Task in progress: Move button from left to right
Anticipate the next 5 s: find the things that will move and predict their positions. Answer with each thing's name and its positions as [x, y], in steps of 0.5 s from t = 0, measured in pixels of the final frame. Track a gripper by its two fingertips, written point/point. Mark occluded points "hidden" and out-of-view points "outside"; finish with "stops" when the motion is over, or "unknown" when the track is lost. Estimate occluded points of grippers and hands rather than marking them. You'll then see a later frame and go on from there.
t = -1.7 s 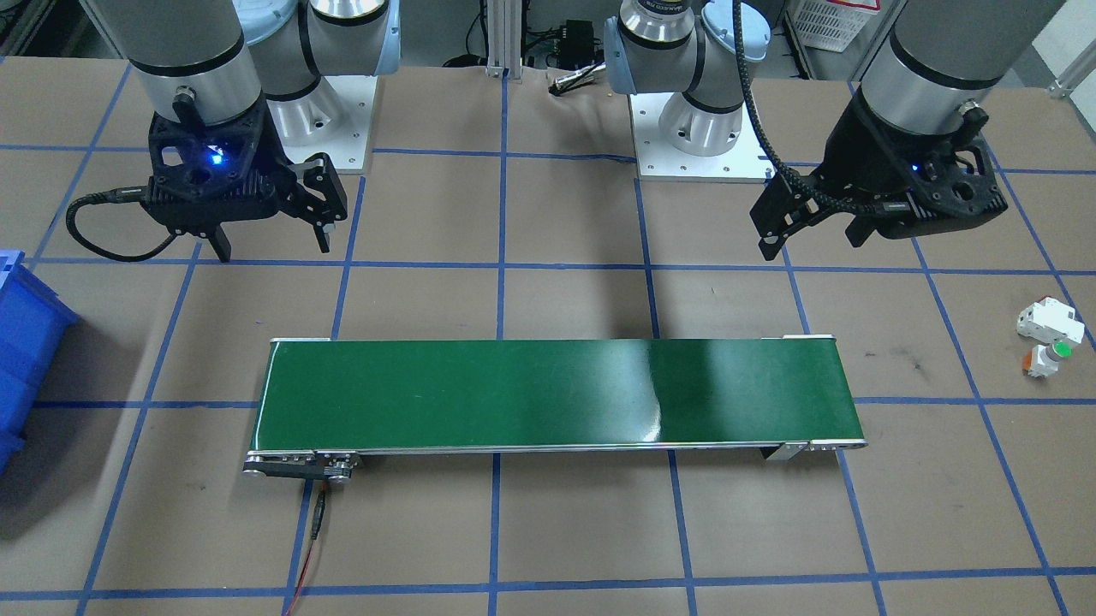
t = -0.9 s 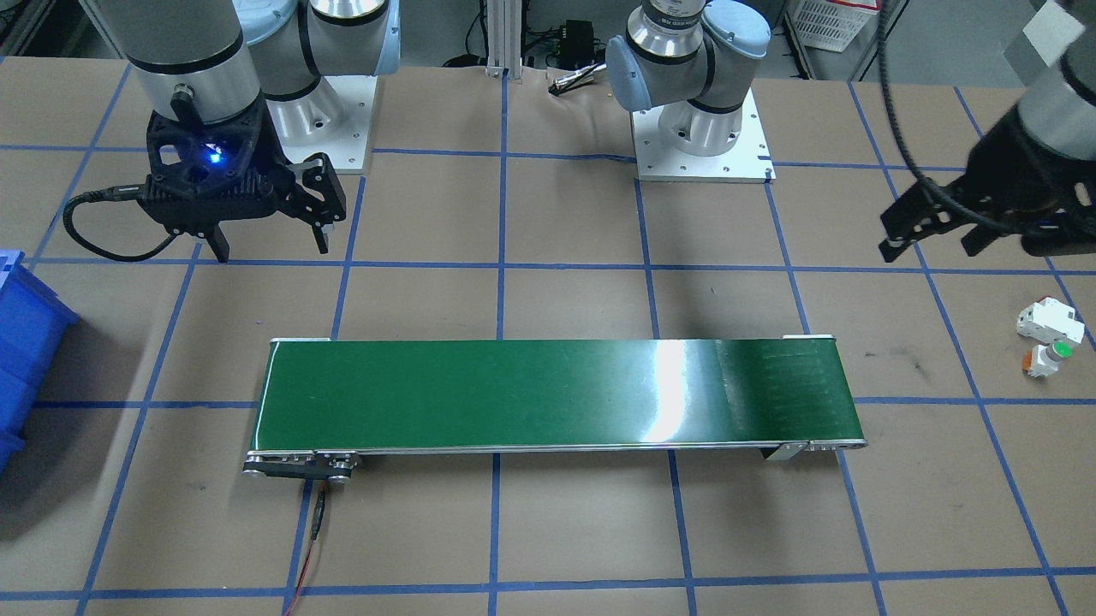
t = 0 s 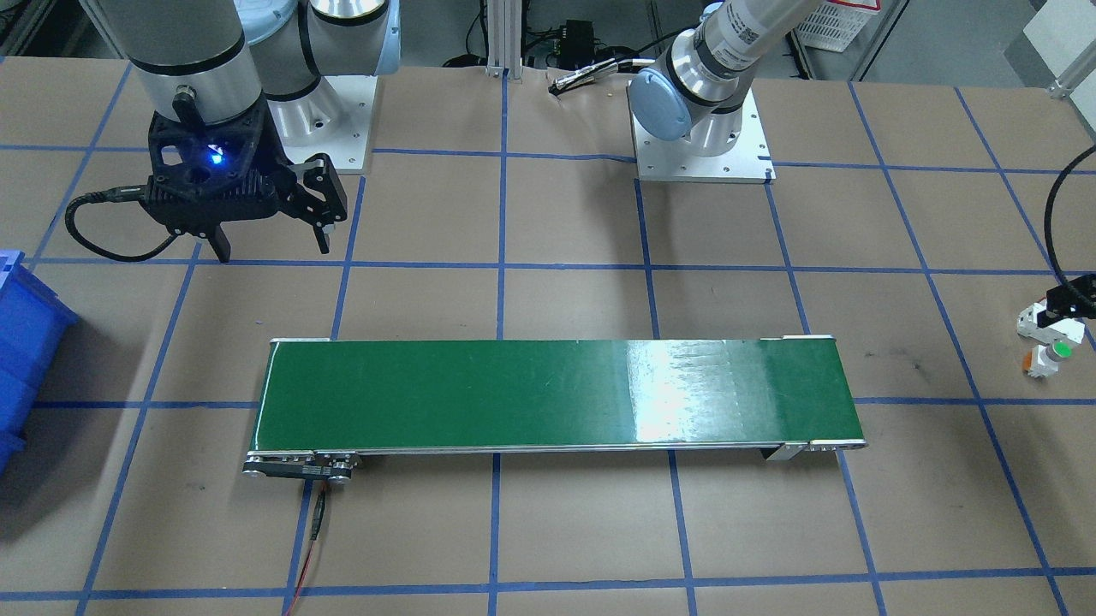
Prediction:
green push button with white body: [1046, 358] [1046, 358] [1046, 358] [1048, 351] [1045, 333] [952, 341] [890, 355] [833, 370] [780, 380] [734, 385] [687, 390]
robot's left gripper: outside/[1044, 319] outside/[1040, 349] [1061, 363]/[1044, 356] [1065, 347]/[1064, 347] [1071, 321]/[1071, 320] [972, 331]/[971, 331] [889, 336]/[887, 335] [841, 361]/[836, 352] [800, 389]/[789, 355] [787, 405]/[769, 342] [797, 405]/[776, 341]

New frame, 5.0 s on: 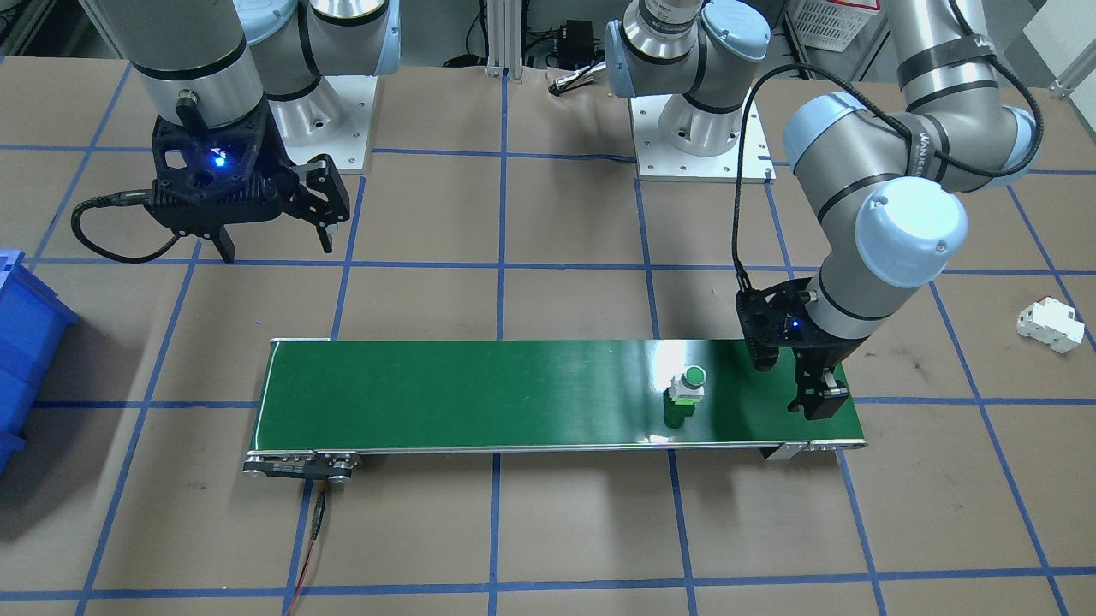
green push button with white body: [687, 390] [628, 389] [570, 388] [511, 387] [450, 390] [391, 392] [356, 394] [321, 396] [301, 397] hidden hidden
robot's left gripper: [797, 405]/[776, 341] [922, 387]/[880, 329] [979, 369]/[922, 320] [960, 323]/[889, 299] [905, 306]/[827, 302] [786, 261]/[703, 268] [778, 223]/[693, 227] stops
robot's right gripper: [327, 248]/[236, 258] [336, 264]/[247, 274] [366, 327]/[280, 345] [415, 365]/[341, 388] [427, 376]/[355, 396] [415, 390]/[347, 404] [344, 399]/[344, 399] [323, 405]/[323, 405] [252, 397]/[252, 397] [30, 345]/[30, 345] outside

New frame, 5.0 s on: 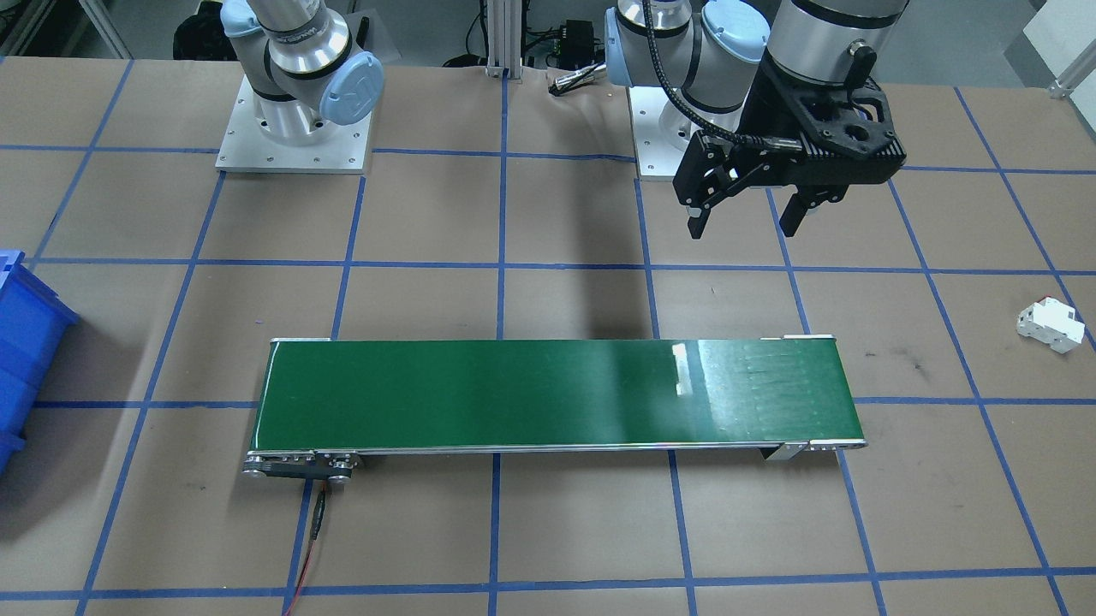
robot's left gripper: [782, 230]/[698, 232] [781, 230]/[697, 232] [783, 230]/[699, 232] [783, 230]/[700, 232] [783, 231]/[698, 232] [786, 230]/[701, 231] [790, 228]/[704, 230] [793, 230]/[707, 232] [800, 235]/[712, 236] stops
robot's right gripper: outside outside outside outside outside outside outside [168, 280]/[74, 281] [311, 249]/[217, 255] [345, 241]/[252, 249] [344, 242]/[251, 249]

